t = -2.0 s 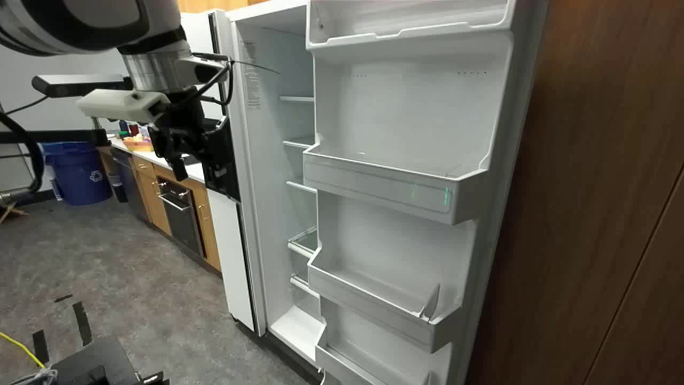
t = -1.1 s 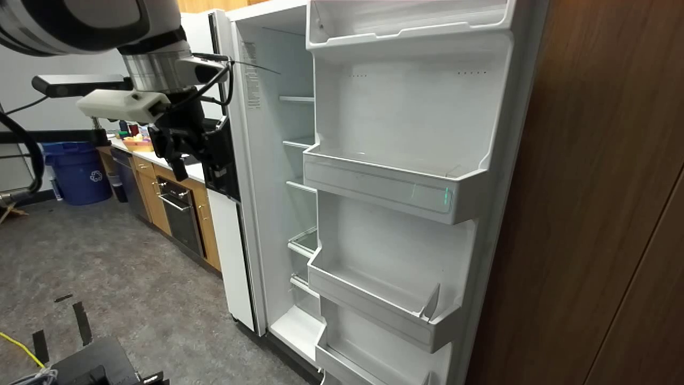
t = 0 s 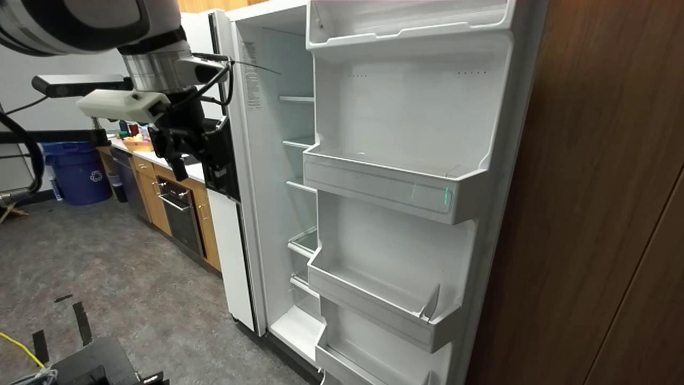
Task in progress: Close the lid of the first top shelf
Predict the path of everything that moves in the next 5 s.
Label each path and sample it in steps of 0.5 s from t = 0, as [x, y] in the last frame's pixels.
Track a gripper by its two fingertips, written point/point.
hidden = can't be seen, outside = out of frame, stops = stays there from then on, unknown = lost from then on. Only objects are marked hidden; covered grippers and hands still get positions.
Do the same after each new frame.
gripper: [219, 187]/[185, 180] [219, 187]/[185, 180] [220, 187]/[185, 180] [228, 171]/[194, 165] [260, 119]/[227, 117] [279, 56]/[245, 61] [277, 41]/[242, 47] [277, 41]/[243, 47] outside/[267, 5] outside outside

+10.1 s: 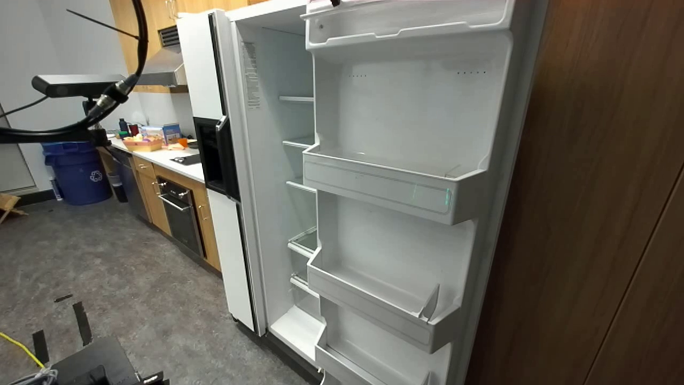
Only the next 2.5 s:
clear plastic shelf lid: [400, 3] [405, 15] stops
gripper: [338, 3]/[338, 3] [325, 31]/[325, 31] [293, 33]/[293, 33] [266, 18]/[265, 18] [255, 5]/[254, 5] outside

